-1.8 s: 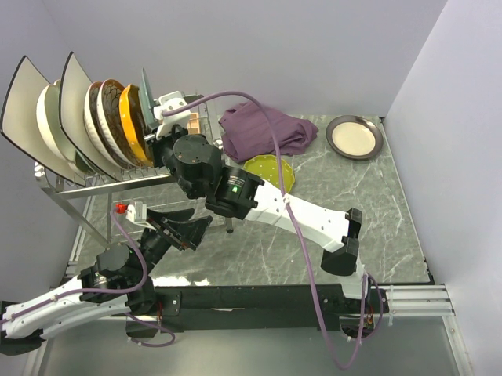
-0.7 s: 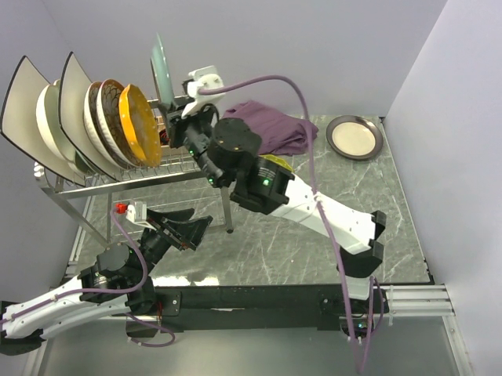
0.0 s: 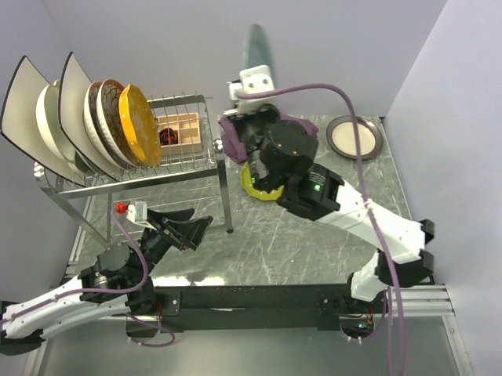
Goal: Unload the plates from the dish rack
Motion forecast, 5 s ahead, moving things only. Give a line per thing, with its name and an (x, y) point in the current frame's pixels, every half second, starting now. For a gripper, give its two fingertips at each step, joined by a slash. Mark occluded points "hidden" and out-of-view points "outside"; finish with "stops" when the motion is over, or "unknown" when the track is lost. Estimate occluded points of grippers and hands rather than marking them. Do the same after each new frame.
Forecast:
teal round plate: (259, 69) (349, 133) (342, 132) (344, 129) (344, 134) (343, 137) (343, 138) (346, 138) (348, 137) (350, 136) (352, 136)
robot's left gripper: (194, 209)/(211, 216) (194, 209)/(211, 216) (197, 211)/(214, 219) (208, 215)/(225, 225) (206, 215)/(222, 225) stops
robot's right gripper: (252, 94)/(253, 93) (331, 139)/(332, 139) (323, 137)/(323, 136) (333, 127)/(334, 127) (332, 132)/(333, 132) (331, 134)/(335, 130) (327, 137)/(333, 133) (328, 138)/(336, 133) (327, 140)/(338, 133) (327, 142)/(339, 135) (326, 138)/(340, 131)

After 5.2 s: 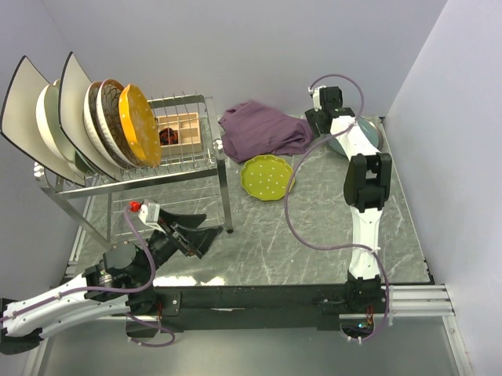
robot's left gripper: (206, 215)/(221, 226) (205, 214)/(222, 223) (220, 185)/(240, 196) (175, 130)/(209, 130) (144, 122)/(177, 116) (113, 120)/(153, 108) (123, 114)/(159, 106) (123, 119)/(156, 111) (131, 123)/(155, 118) (129, 118)/(161, 112) (130, 116)/(157, 111)
robot's right gripper: (319, 133)/(337, 125) (315, 138)/(334, 135) (298, 138)/(331, 139) (287, 163)/(310, 159) (265, 193)/(284, 185) (262, 201)/(280, 190) (257, 206)/(276, 194) (252, 211)/(271, 198) (251, 212)/(270, 199) (249, 214)/(269, 200) (248, 216)/(268, 201)

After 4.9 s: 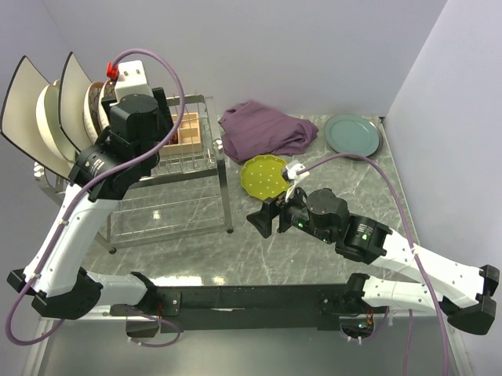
orange polka-dot plate: hidden (140, 125) (148, 123) (164, 118) (162, 114) hidden hidden (213, 85) (247, 116) (267, 152) (275, 160)
brown-rimmed petal-pattern plate: (122, 123) (123, 123) (129, 124) (140, 125) stops
metal dish rack: (133, 168) (133, 168) (138, 169) (147, 171) stops
robot's left gripper: (131, 117)/(158, 112) (131, 116)/(140, 115) (133, 115)/(142, 114) (150, 108)/(159, 108) (144, 103)/(153, 102) (150, 87)/(159, 86) (147, 77)/(157, 75) (175, 73)/(184, 72) (230, 105)/(237, 107) (249, 139)/(254, 141) (250, 138)/(256, 140)
robot's right gripper: (248, 216)/(268, 201) (247, 217)/(267, 202) (246, 218)/(266, 203) (246, 218)/(266, 203) (247, 214)/(268, 199) (250, 195)/(266, 189) (234, 201)/(248, 193) (258, 198)/(279, 184) (291, 173)/(309, 163) (297, 159)/(310, 156) (299, 154)/(319, 155)

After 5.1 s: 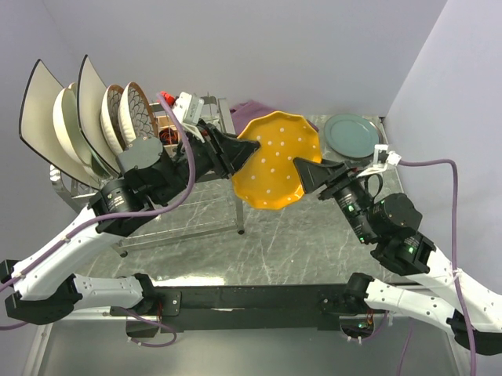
orange polka-dot plate: (276, 160) (280, 168) (288, 171) (301, 161) (306, 147) (288, 152) (270, 172) stops
robot's left gripper: (252, 139)/(257, 142) (257, 145)/(262, 147) (268, 138)/(282, 144) (259, 116)/(286, 124) (220, 116)/(253, 121) (211, 142)/(239, 153) (213, 147)/(240, 158) (213, 146)/(240, 157) (214, 145)/(241, 156) (210, 138)/(240, 147) (130, 99)/(170, 89)
robot's right gripper: (296, 157)/(312, 156) (311, 168)/(311, 168) (319, 173)/(320, 173) (330, 171)/(332, 171) (340, 144)/(344, 146) (308, 160)/(311, 161) (290, 168)/(293, 170) (290, 168)/(295, 171) (295, 166)/(298, 169) (293, 164)/(298, 167) (279, 150)/(295, 155)

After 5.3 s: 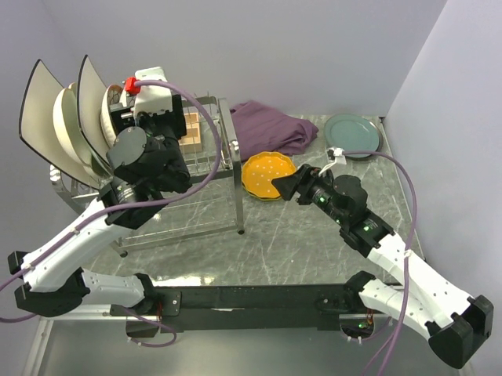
robot's left gripper: (127, 112)/(159, 104) (120, 114)/(148, 107) (135, 93)/(178, 89) (114, 102)/(152, 97) (116, 109)/(155, 105) (105, 104)/(145, 100) (152, 84)/(194, 89) (133, 81)/(173, 81) (119, 106)/(150, 101) (121, 117)/(140, 114) (123, 113)/(131, 112)
robot's right gripper: (273, 180)/(290, 181) (270, 183)/(287, 183) (272, 183)/(289, 182) (270, 185)/(287, 183) (270, 186)/(287, 184) (270, 186)/(288, 184) (270, 187)/(288, 184) (269, 188)/(287, 185) (267, 190)/(285, 187) stops

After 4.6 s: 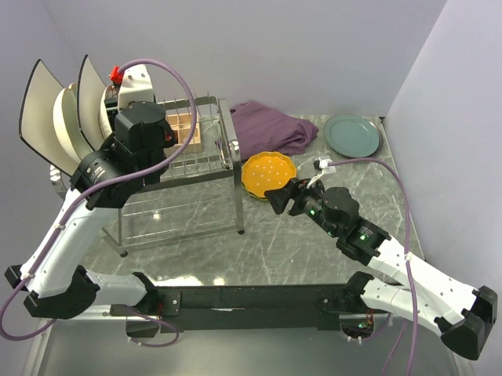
brown-rimmed petal-pattern plate: hidden hidden (144, 121) (148, 112) (148, 107) (149, 108) (151, 104) (153, 97) (162, 78) (230, 112) (271, 133)
robot's left gripper: (122, 117)/(138, 114) (123, 112)/(130, 111) (121, 107)/(126, 107) (128, 97)/(132, 97) (132, 94)/(135, 94) (131, 95)/(134, 95) (133, 92)/(136, 92) (131, 86)/(135, 86) (126, 70)/(129, 70) (182, 77)/(184, 77) (251, 132)/(253, 132)
robot's right gripper: (266, 191)/(284, 188) (265, 194)/(283, 190) (264, 194)/(282, 190) (264, 195)/(282, 191) (263, 195)/(281, 191) (263, 195)/(282, 191) (263, 195)/(282, 191) (263, 195)/(281, 191) (265, 193)/(283, 189) (288, 186)/(303, 182) (312, 168)/(323, 168)

